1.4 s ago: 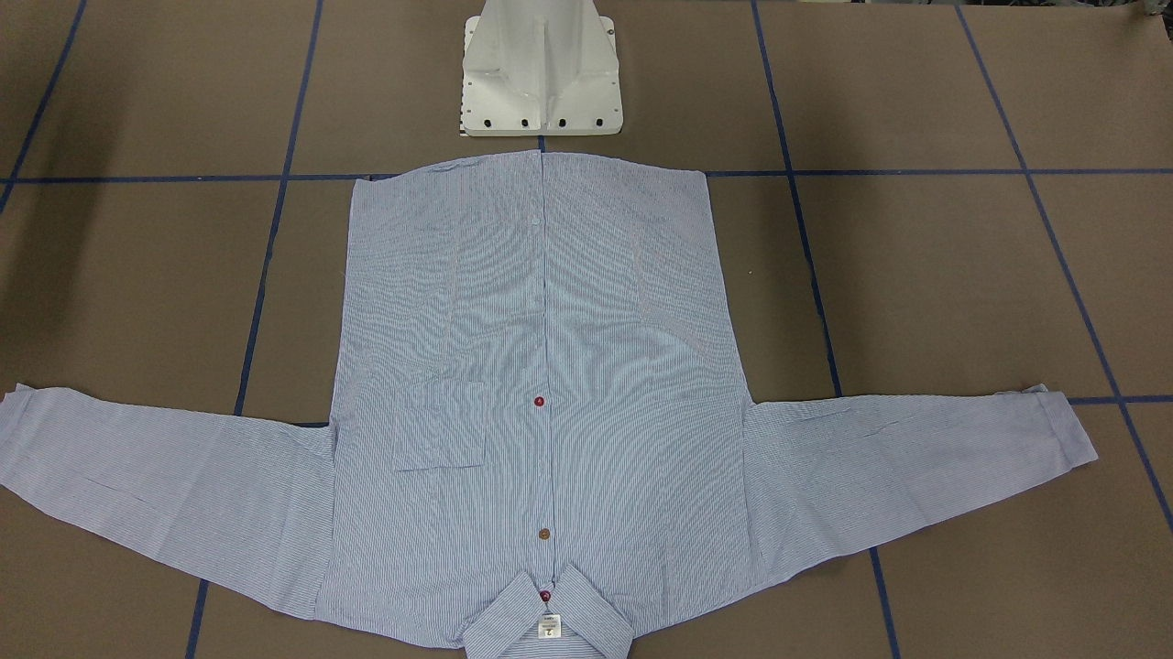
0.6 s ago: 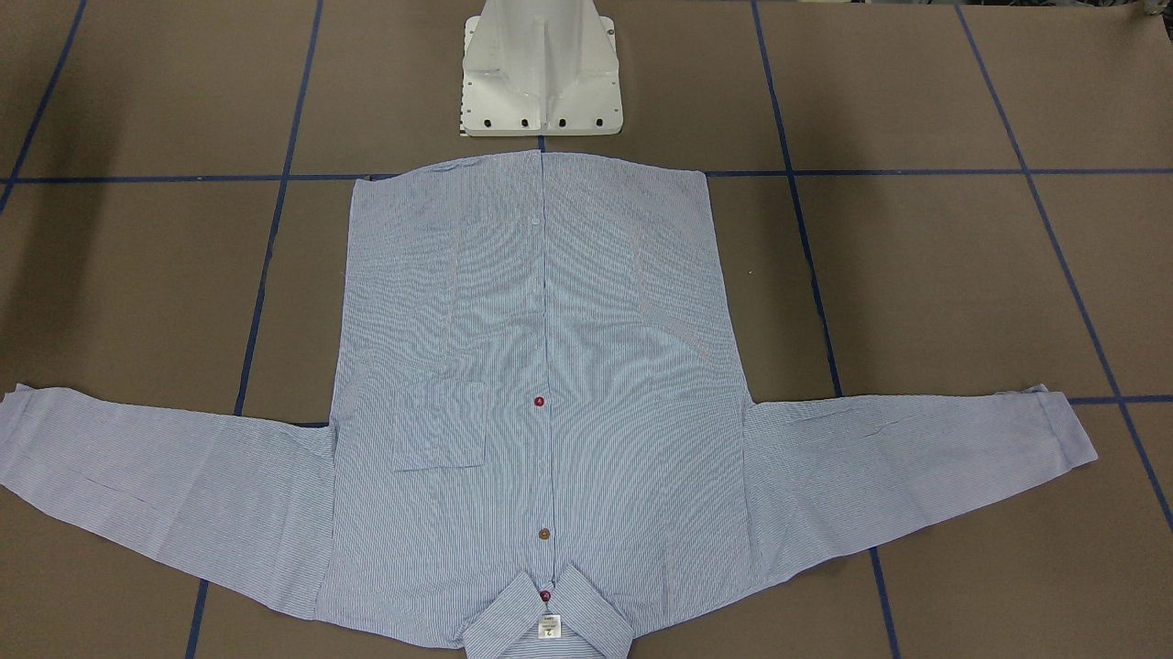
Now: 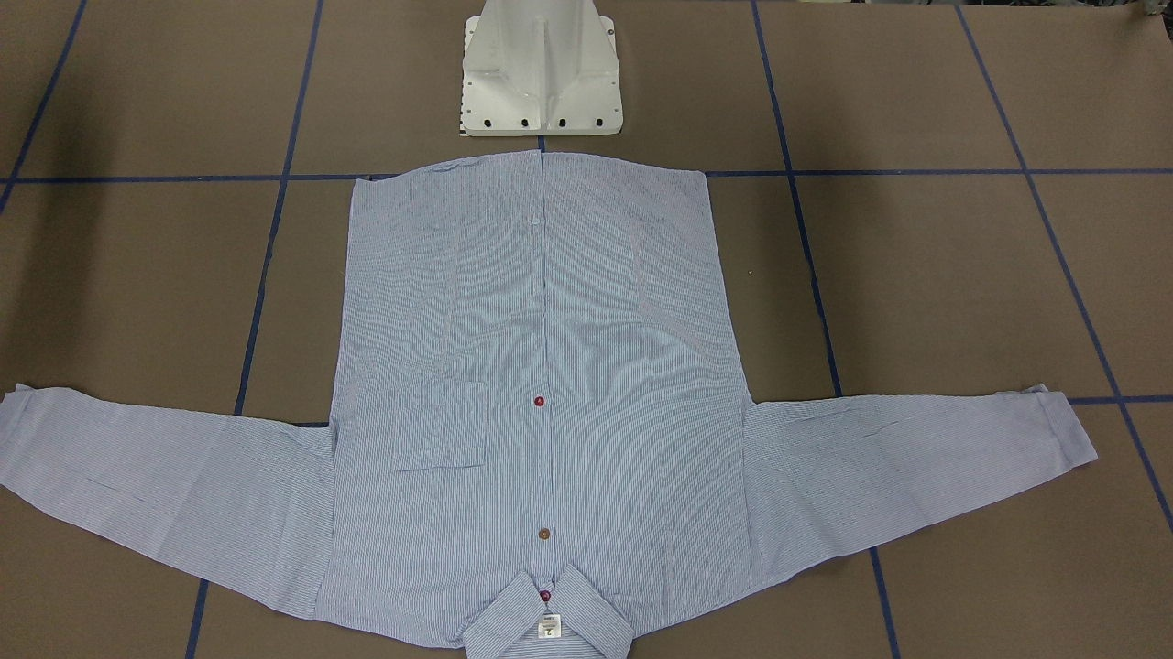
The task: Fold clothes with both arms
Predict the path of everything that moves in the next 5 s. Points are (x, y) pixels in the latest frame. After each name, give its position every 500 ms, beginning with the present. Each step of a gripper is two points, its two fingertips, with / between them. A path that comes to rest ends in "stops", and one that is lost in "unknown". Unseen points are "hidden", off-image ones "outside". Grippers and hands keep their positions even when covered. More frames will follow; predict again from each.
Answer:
light blue striped shirt: (541, 417) (541, 417) (541, 417) (541, 417) (541, 417) (541, 417) (541, 417) (541, 417) (545, 417) (564, 416) (576, 414)
robot's right gripper: outside outside outside outside (13, 402)/outside (20, 407)/outside (30, 411)/outside (22, 412)/(20, 412) (45, 417)/(44, 417) (198, 474)/(198, 474) (417, 469)/(417, 469)

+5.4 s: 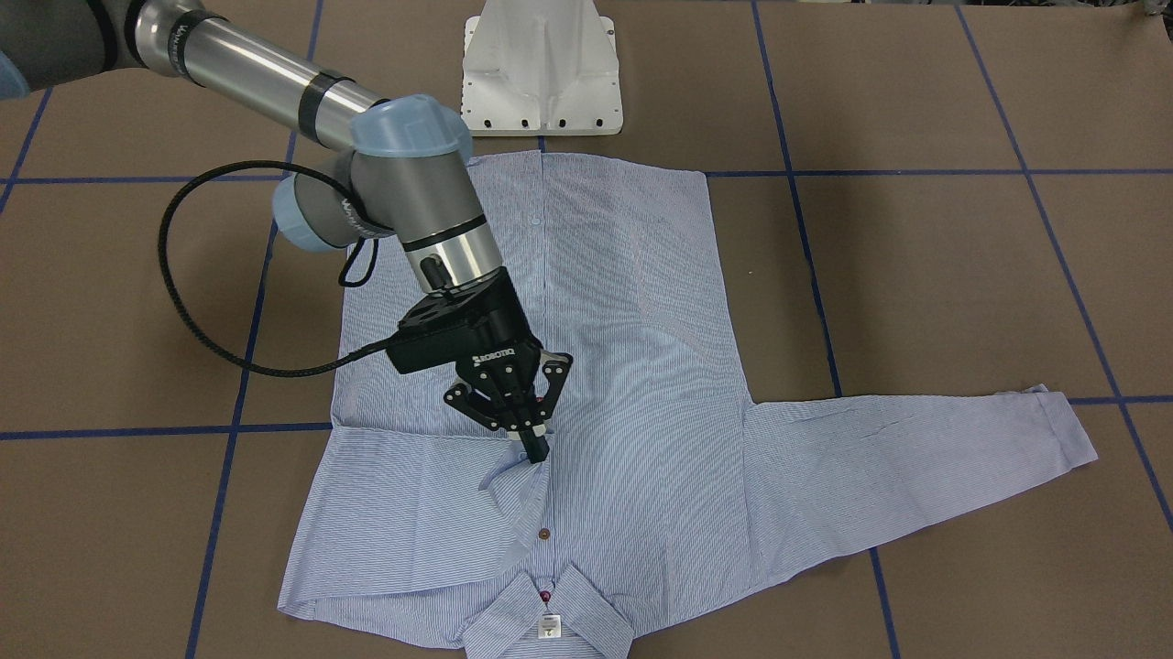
robot's left gripper: outside outside outside outside outside outside/(1128, 345) (1136, 392)/(1071, 377) (1106, 406)/(1052, 396) (1087, 407)/(1047, 400) (1065, 409)/(1029, 401) (1034, 406)/(1031, 406)
robot's right gripper: (537, 459)/(537, 459) (614, 432)/(613, 432) (662, 406)/(612, 402) (604, 432)/(522, 415) (347, 380)/(252, 376) (73, 296)/outside outside outside stops

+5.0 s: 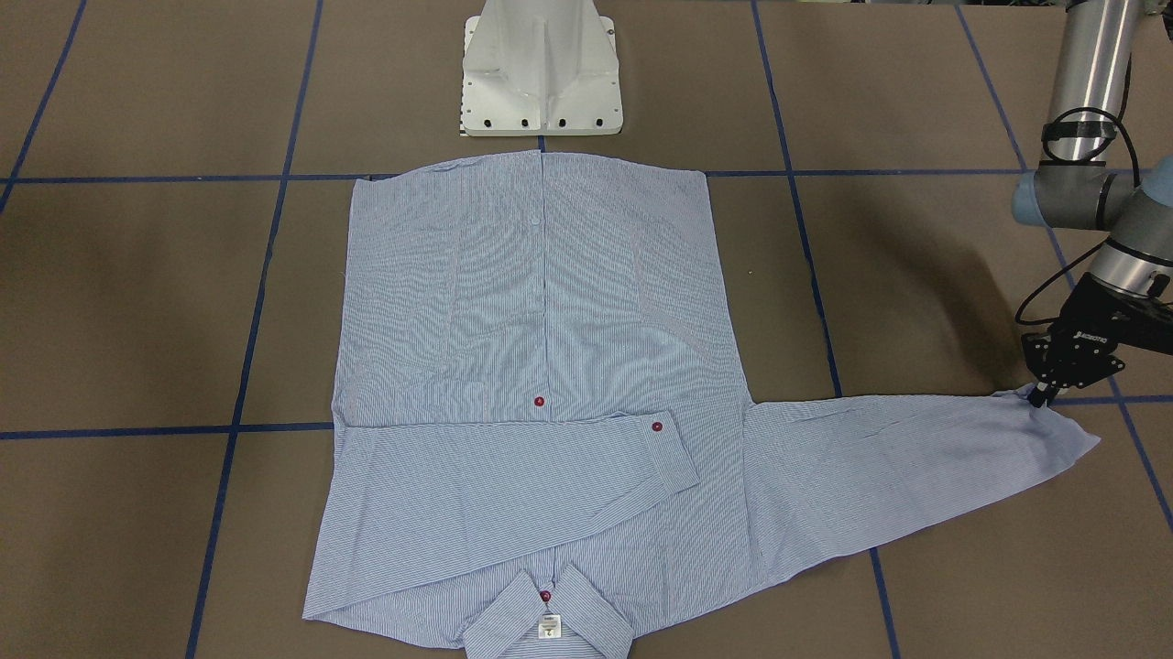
light blue striped shirt: (588, 410) (585, 410) (577, 410) (559, 407) (541, 403) stops
robot's left gripper: (1034, 407)/(1031, 406) (989, 398)/(987, 397) (922, 386)/(919, 386) (719, 369)/(717, 368) (572, 355)/(569, 353) (531, 347)/(526, 344) (474, 340)/(462, 333) (469, 339)/(448, 327) (609, 318)/(545, 283) (698, 255)/(630, 217) (751, 207)/(686, 179)
robot's right gripper: outside outside outside outside outside outside outside outside (95, 263)/(4, 274) (257, 219)/(179, 223) (321, 168)/(252, 168)

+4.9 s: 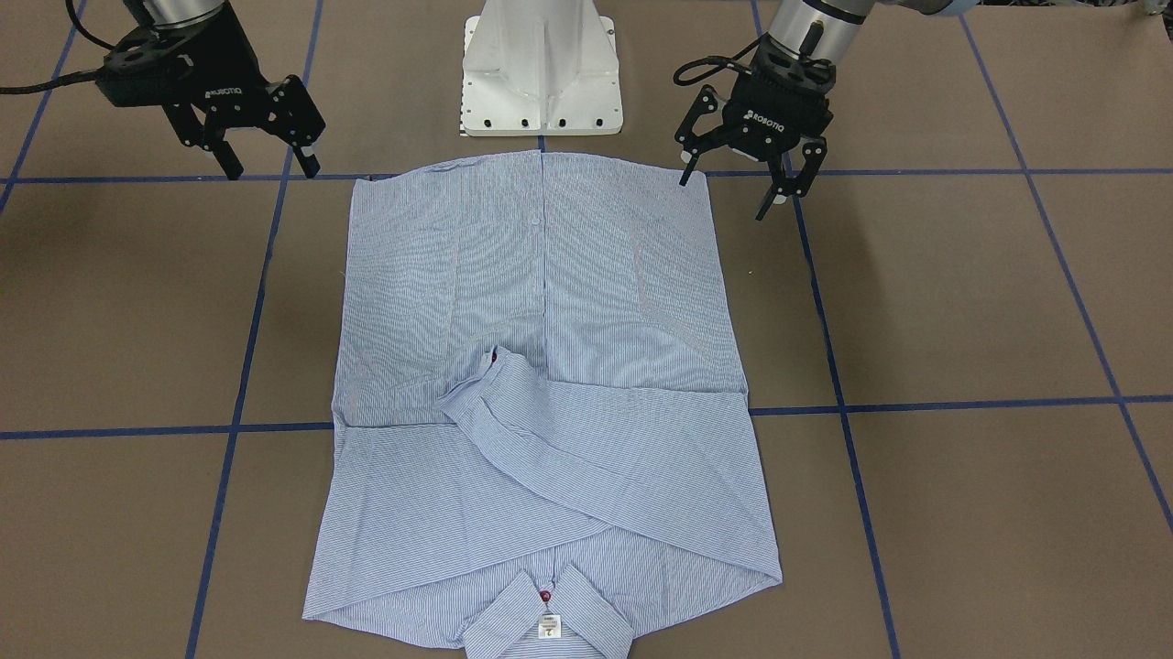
robot's left gripper: (754, 217)/(686, 186) (735, 191)/(675, 169) (729, 186)/(674, 173) (722, 182)/(674, 177) (713, 181)/(679, 180) (712, 183)/(681, 182) (710, 185)/(681, 185) (696, 185)/(690, 185) (688, 180)/(687, 180) stops
robot's right gripper: (313, 176)/(243, 178) (333, 163)/(267, 160) (333, 163)/(268, 160) (330, 165)/(265, 161) (330, 165)/(265, 161) (331, 164)/(266, 160) (332, 163)/(267, 160) (335, 162)/(270, 158) (347, 155)/(285, 152) (337, 167)/(281, 167) (341, 173)/(296, 171)

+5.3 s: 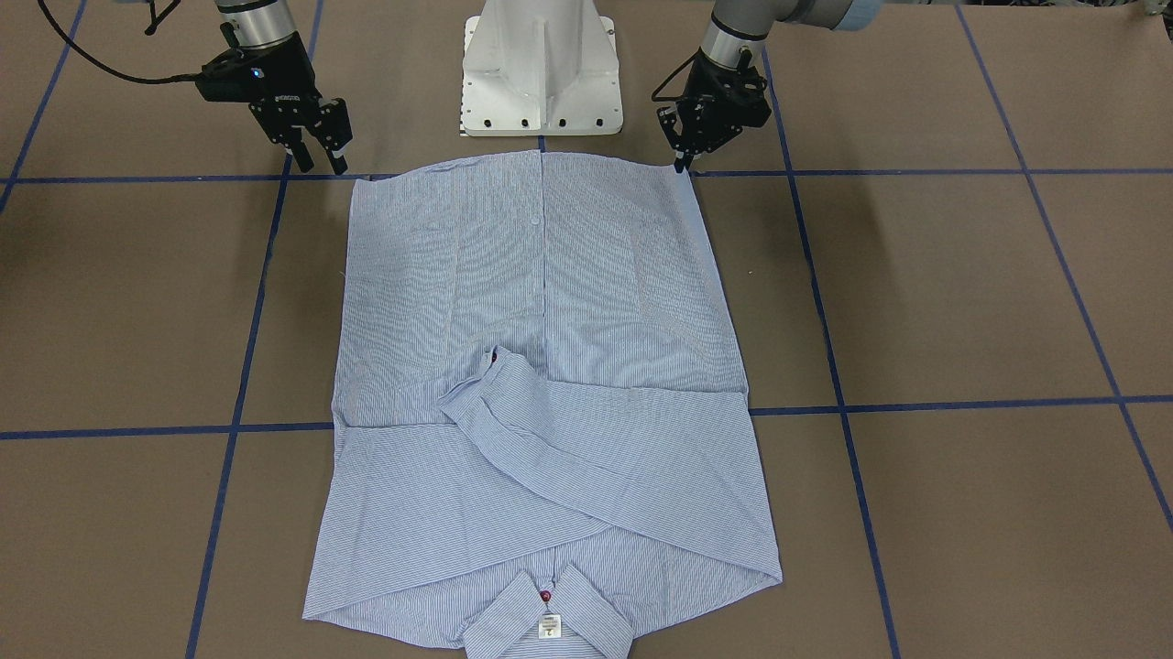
light blue striped shirt: (541, 403) (541, 403) (541, 403) (541, 403) (541, 402) (541, 402) (541, 401) (541, 352) (542, 273) (545, 285) (550, 330)
robot's left gripper: (679, 172)/(679, 172) (678, 169)/(677, 169) (678, 170)/(678, 169) (679, 170)/(679, 170) (680, 170)/(679, 170) (679, 167)/(678, 167) (678, 165)/(677, 165) (670, 133)/(669, 133) (697, 13)/(696, 13) (701, 98)/(700, 98) (734, 216)/(733, 216)
robot's right gripper: (343, 175)/(310, 172) (354, 186)/(335, 184) (366, 186)/(346, 184) (380, 187)/(360, 185) (369, 190)/(349, 187) (363, 190)/(355, 189) (362, 189)/(361, 189) (349, 153)/(349, 153) (320, 49)/(319, 49) (344, 88)/(343, 88) (319, 208)/(318, 208)

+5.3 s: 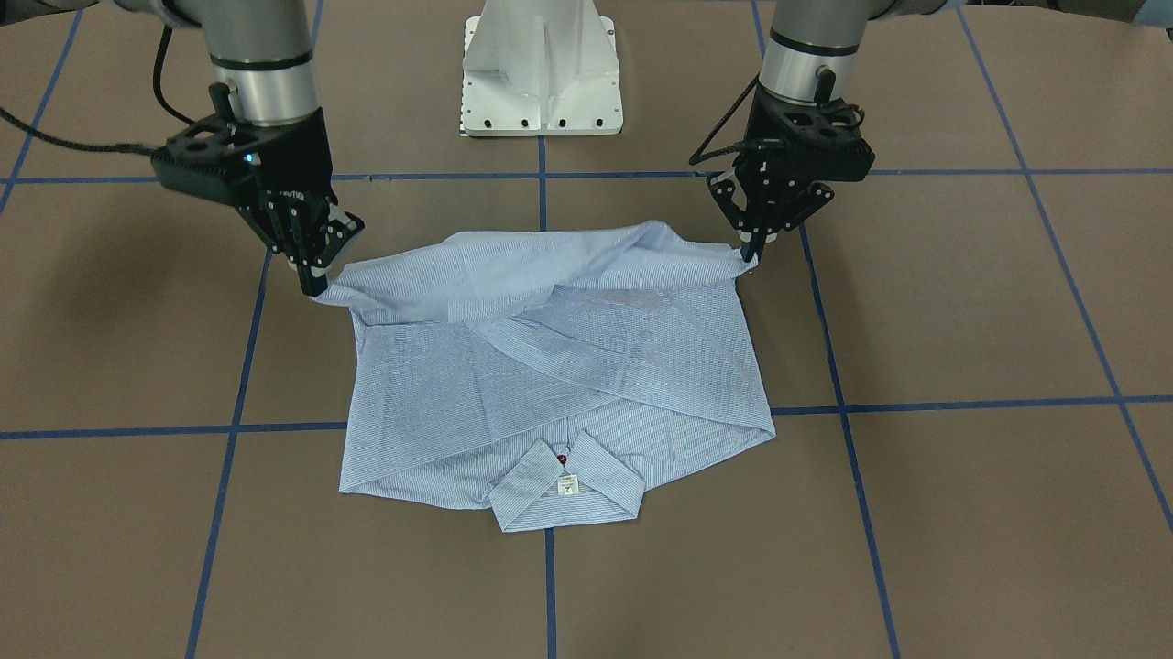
light blue striped shirt: (554, 364) (555, 380) (555, 390) (554, 392) (554, 394) (554, 394) (554, 394) (555, 394) (556, 394) (578, 404) (614, 421)
robot's left gripper: (750, 260)/(748, 260) (767, 375)/(766, 375) (770, 437)/(769, 437) (779, 454)/(776, 453) (799, 409)/(752, 392) (809, 315)/(748, 290) (759, 280)/(708, 262) (735, 279)/(701, 267) (714, 272)/(712, 271) (756, 302)/(755, 302) (840, 435)/(840, 435)
robot's right gripper: (318, 291)/(317, 291) (330, 415)/(329, 414) (332, 471)/(331, 471) (327, 476)/(324, 476) (349, 467)/(303, 460) (358, 460)/(286, 451) (358, 460)/(286, 450) (358, 459)/(285, 450) (357, 460)/(285, 450) (358, 460)/(286, 450) (369, 452)/(297, 443)

